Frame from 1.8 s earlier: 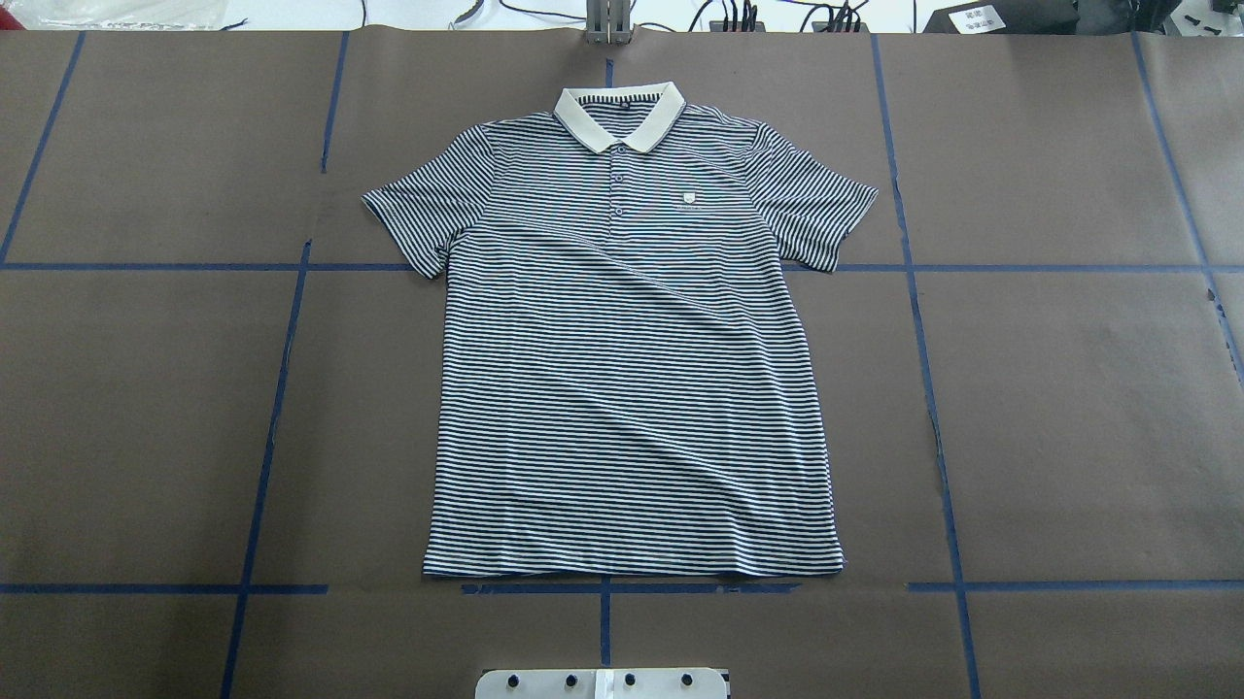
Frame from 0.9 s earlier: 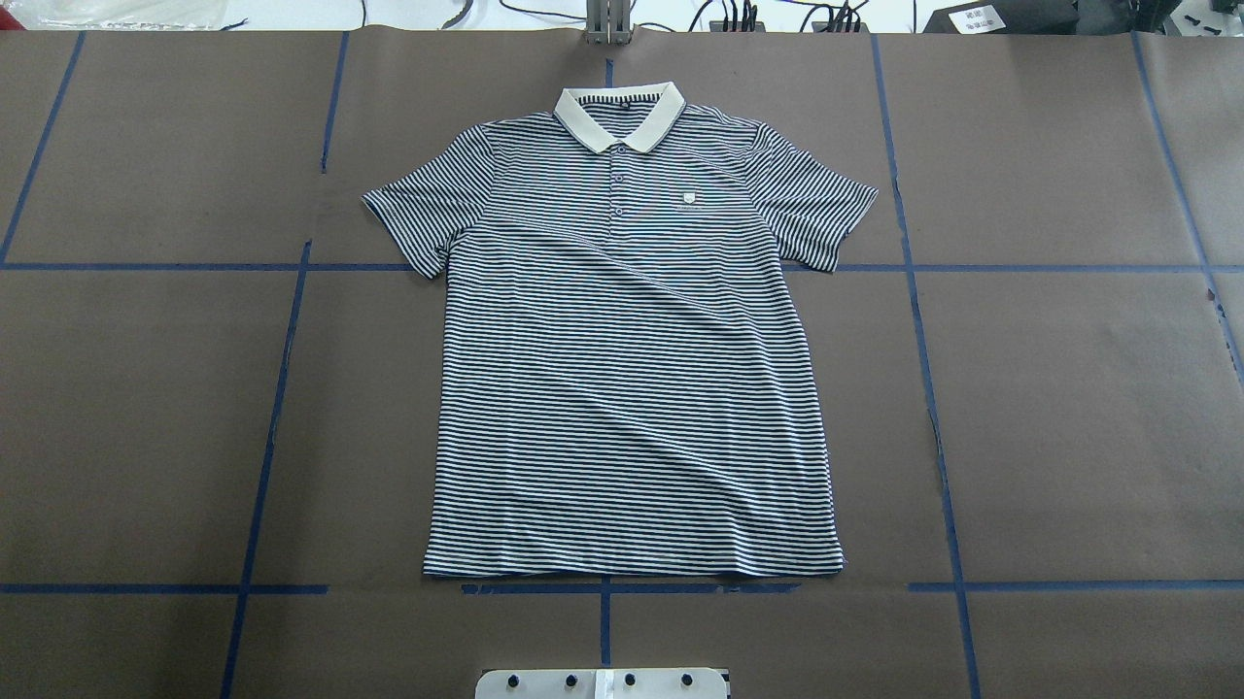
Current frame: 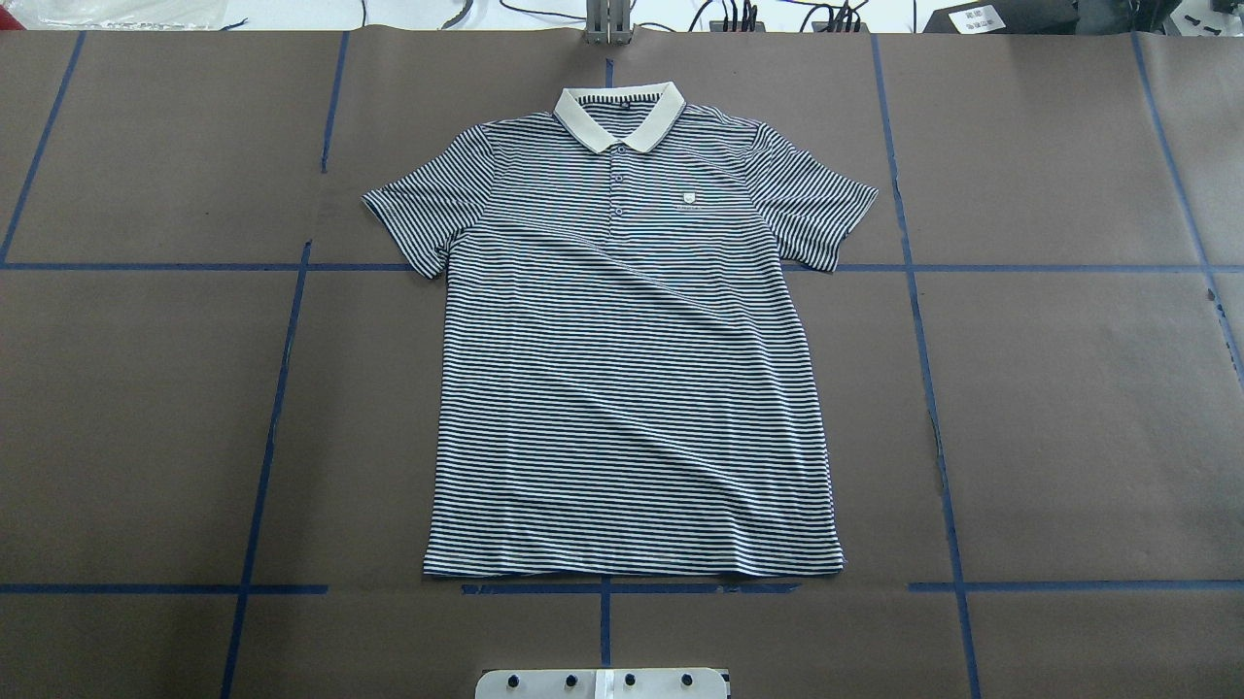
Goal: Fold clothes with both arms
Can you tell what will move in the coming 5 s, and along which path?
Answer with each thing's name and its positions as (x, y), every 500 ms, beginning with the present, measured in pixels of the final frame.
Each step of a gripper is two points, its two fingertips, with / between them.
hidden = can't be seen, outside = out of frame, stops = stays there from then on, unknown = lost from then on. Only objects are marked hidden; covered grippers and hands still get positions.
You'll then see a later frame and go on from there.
robot's left gripper: outside outside outside outside outside outside outside outside outside outside outside/(50, 194)
robot's right gripper: outside (1077, 258)/(1141, 251) (865, 191)/(929, 200) (845, 174)/(892, 191) (844, 183)/(887, 199) (860, 190)/(862, 191) (786, 178)/(787, 178) (713, 174)/(714, 174) (712, 160)/(714, 161) (666, 125)/(710, 152) (699, 139)/(760, 179)

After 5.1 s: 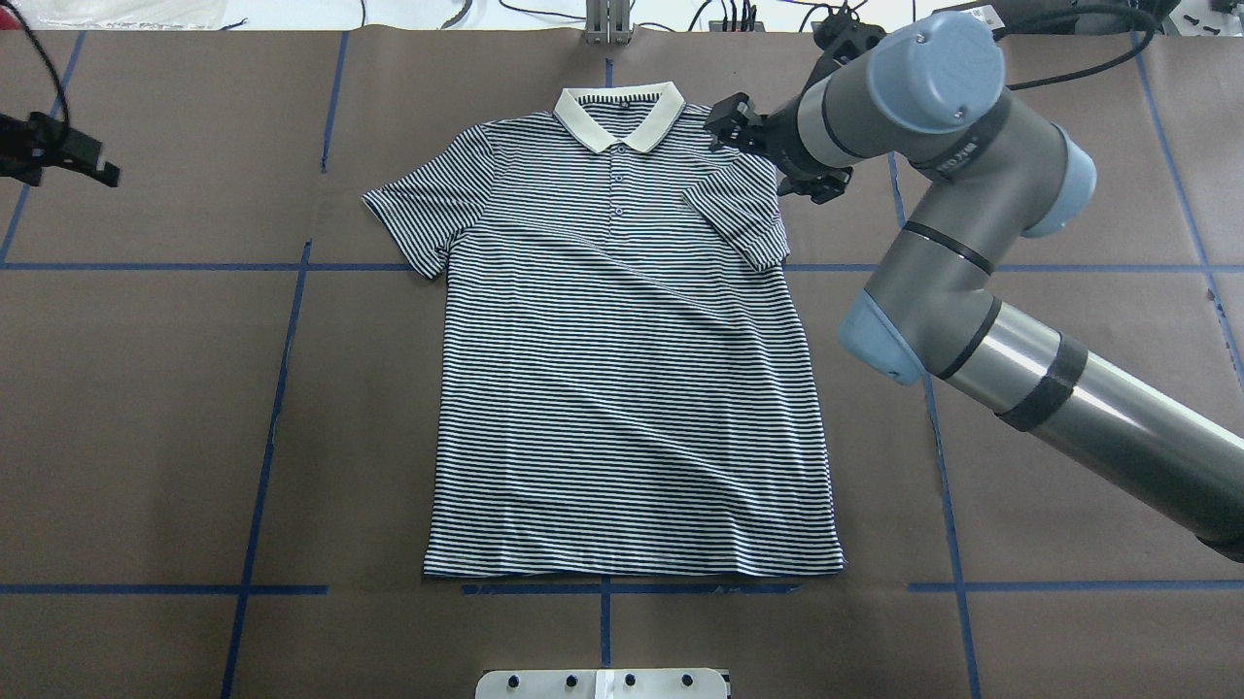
robot's left gripper: (48, 181)/(118, 181) (248, 177)/(311, 158) (353, 196)/(402, 179) (360, 196)/(399, 184) (362, 204)/(397, 193) (364, 205)/(393, 196) (382, 194)/(383, 194) (421, 176)/(422, 175) (497, 183)/(498, 183) (521, 170)/(522, 169) (529, 177)/(533, 176)
robot's right gripper: (716, 147)/(778, 187) (765, 173)/(827, 213) (779, 183)/(840, 223) (780, 187)/(840, 227) (773, 185)/(833, 226) (770, 185)/(831, 225) (769, 185)/(830, 225) (768, 188)/(829, 228) (769, 193)/(830, 233) (768, 197)/(829, 236) (762, 207)/(823, 245)

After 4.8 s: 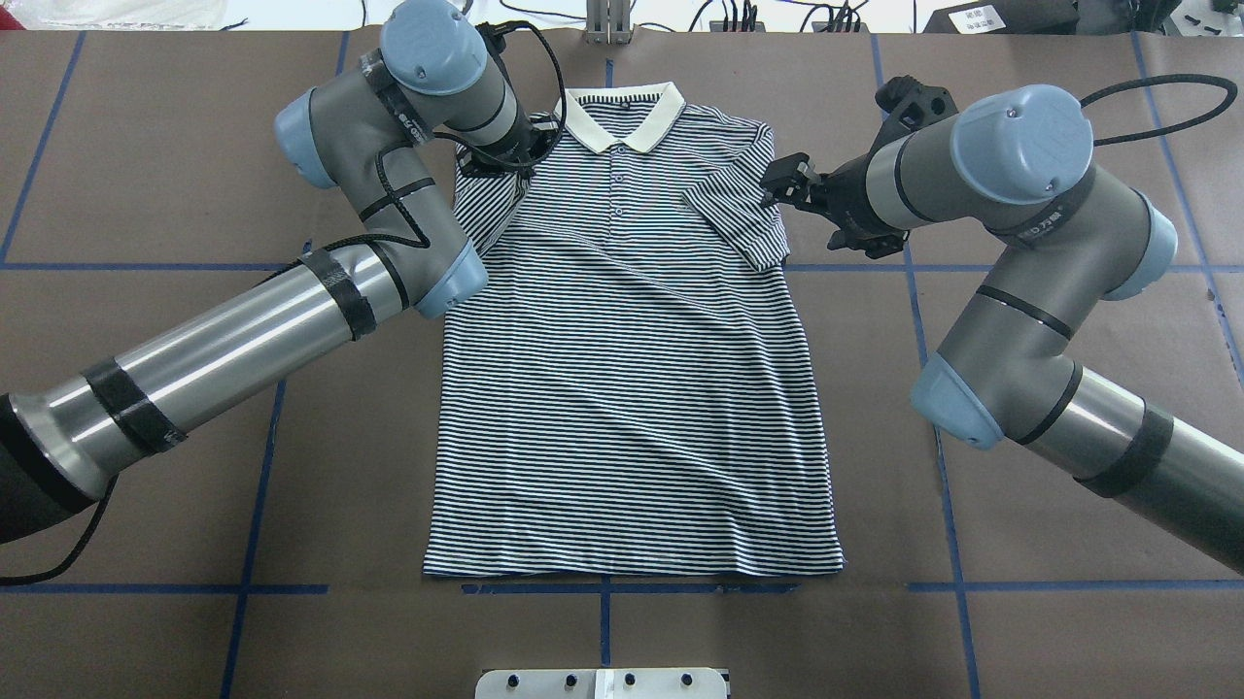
robot's left gripper: (528, 173)/(530, 173) (517, 212)/(550, 199) (490, 277)/(531, 259) (477, 289)/(519, 271) (478, 296)/(521, 277) (478, 297)/(521, 279) (470, 317)/(513, 297) (435, 492)/(478, 467) (408, 576)/(452, 553) (409, 583)/(450, 562) (412, 582)/(451, 563)
robot's right gripper: (766, 201)/(827, 240) (748, 253)/(810, 293) (728, 432)/(792, 476) (777, 527)/(832, 573) (811, 533)/(858, 572) (821, 546)/(838, 559) (823, 547)/(824, 548) stops

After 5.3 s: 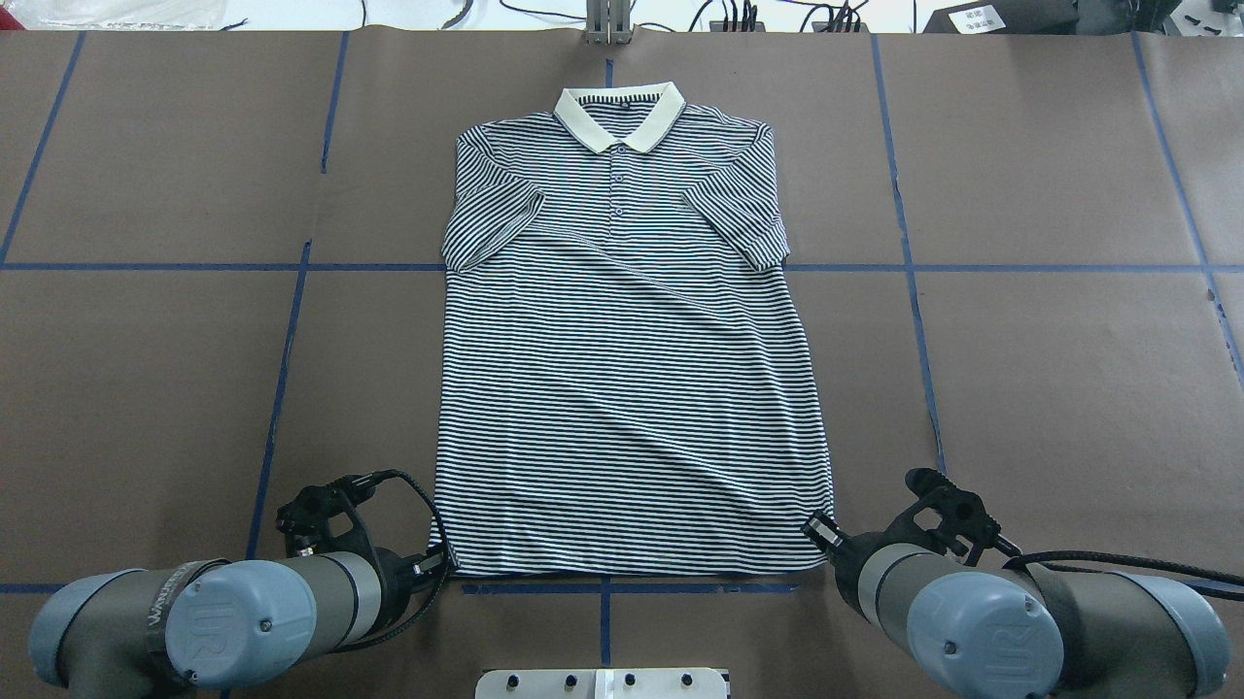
striped polo shirt: (626, 348) (626, 348) (628, 351) (633, 360) (632, 356) (630, 352) (631, 316) (630, 291) (626, 281) stops
robot's left gripper: (412, 581)/(451, 563) (423, 574)/(453, 560) (442, 563)/(444, 563) (446, 586)/(447, 585) (436, 647)/(437, 646) (449, 508)/(450, 507) (436, 327)/(438, 326) (425, 239)/(426, 239) (435, 209)/(436, 209) stops
robot's right gripper: (829, 545)/(830, 546) (831, 545)/(832, 546) (832, 544)/(834, 545) (865, 576)/(866, 577) (879, 604)/(881, 605) (845, 485)/(846, 486) (813, 309)/(814, 310) (816, 210)/(818, 211) (798, 189)/(800, 190) (795, 187)/(796, 187) (790, 179)/(792, 180)

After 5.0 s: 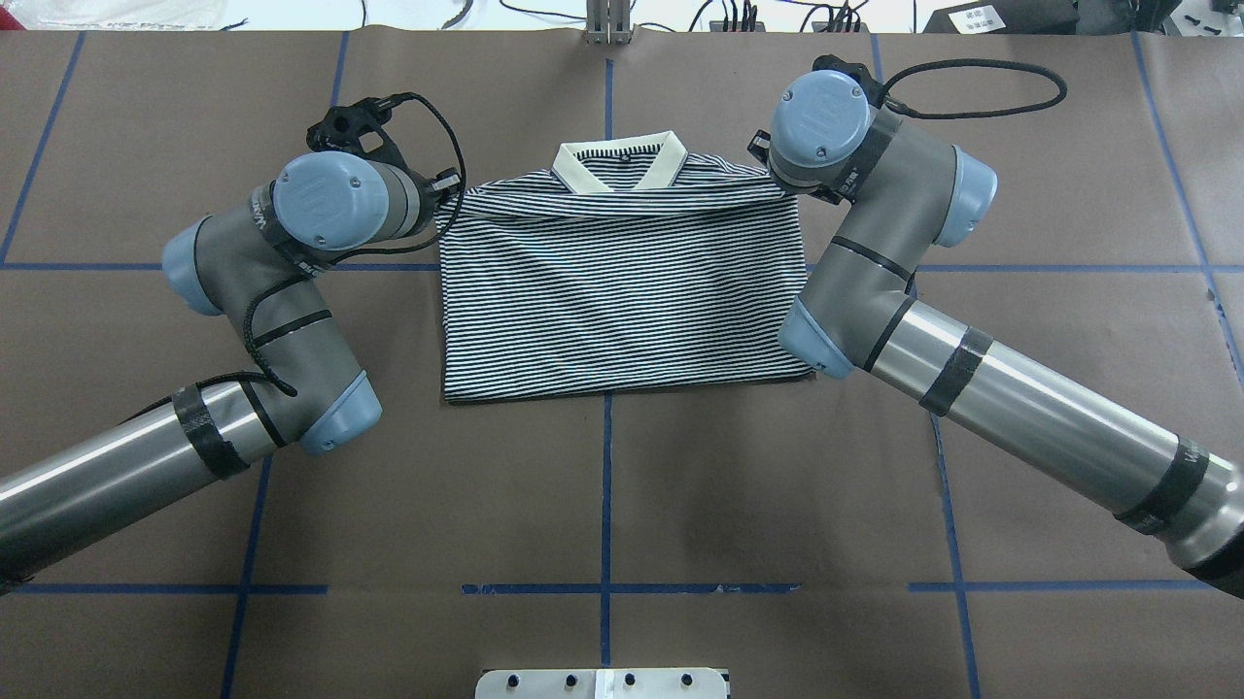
striped polo shirt: (624, 278) (622, 276) (623, 276) (625, 277) (626, 278) (626, 278) (626, 278) (626, 278) (626, 278) (629, 294) (689, 381)
robot's left gripper: (432, 205)/(433, 204) (430, 200)/(432, 199) (430, 200)/(437, 196) (440, 189)/(453, 182) (440, 190)/(456, 181) (435, 193)/(451, 185) (432, 196)/(448, 187) (431, 196)/(447, 188) (431, 196)/(447, 187) (432, 195)/(448, 187) (453, 201)/(469, 191)
robot's right gripper: (791, 179)/(792, 180) (786, 177)/(788, 178) (780, 179)/(786, 183) (779, 190)/(801, 203) (815, 259)/(842, 283) (796, 310)/(828, 344) (790, 334)/(823, 367) (793, 339)/(823, 369) (810, 352)/(812, 354) (812, 382)/(813, 383) (843, 542)/(844, 543)

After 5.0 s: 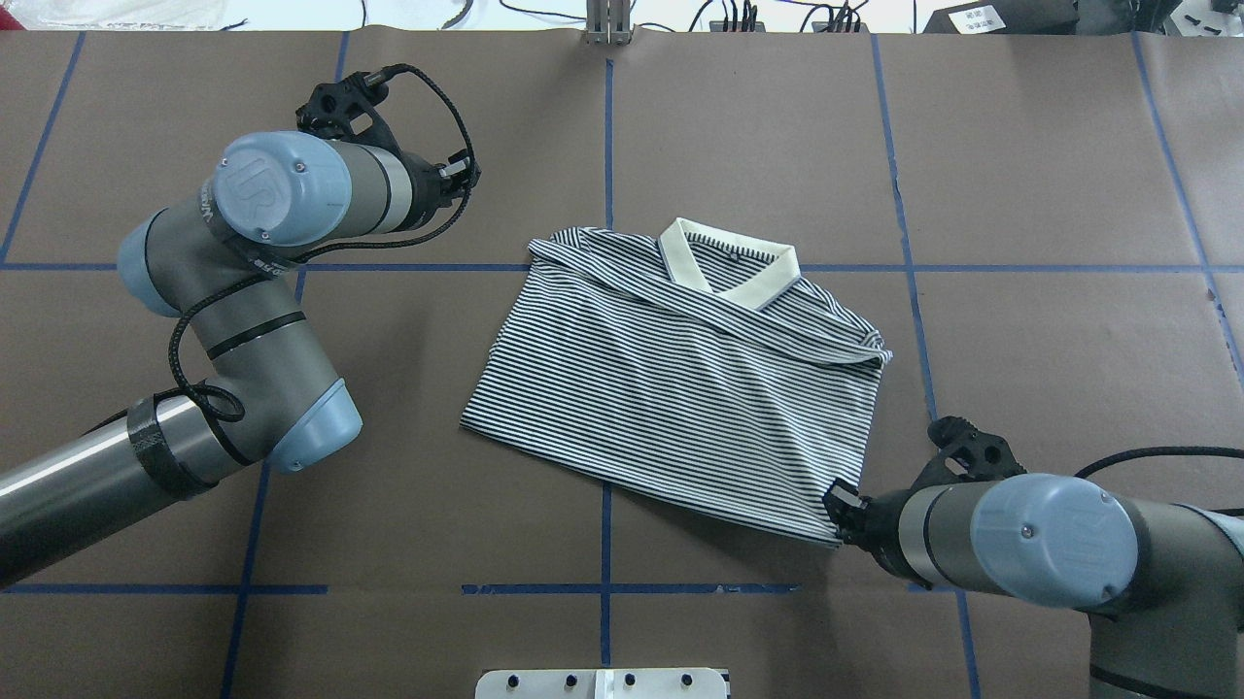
striped polo shirt: (686, 375) (729, 490) (733, 507) (733, 507) (733, 507) (733, 507) (733, 507) (731, 505) (729, 503) (672, 454) (601, 392)
robot's left gripper: (451, 199)/(467, 190) (481, 245)/(509, 230) (471, 335)/(516, 310) (476, 428)/(524, 405) (474, 467)/(521, 447) (484, 500)/(524, 485) (486, 494)/(520, 481) (492, 489)/(507, 483) (489, 482)/(490, 482) (459, 375)/(461, 374) (447, 198)/(448, 198)
robot's right gripper: (842, 532)/(843, 534) outside outside (822, 560)/(900, 622) (799, 485)/(873, 542) (783, 470)/(855, 527) (786, 469)/(858, 525) (787, 468)/(858, 525) (787, 467)/(859, 524) (788, 458)/(860, 515) (792, 447)/(863, 505)

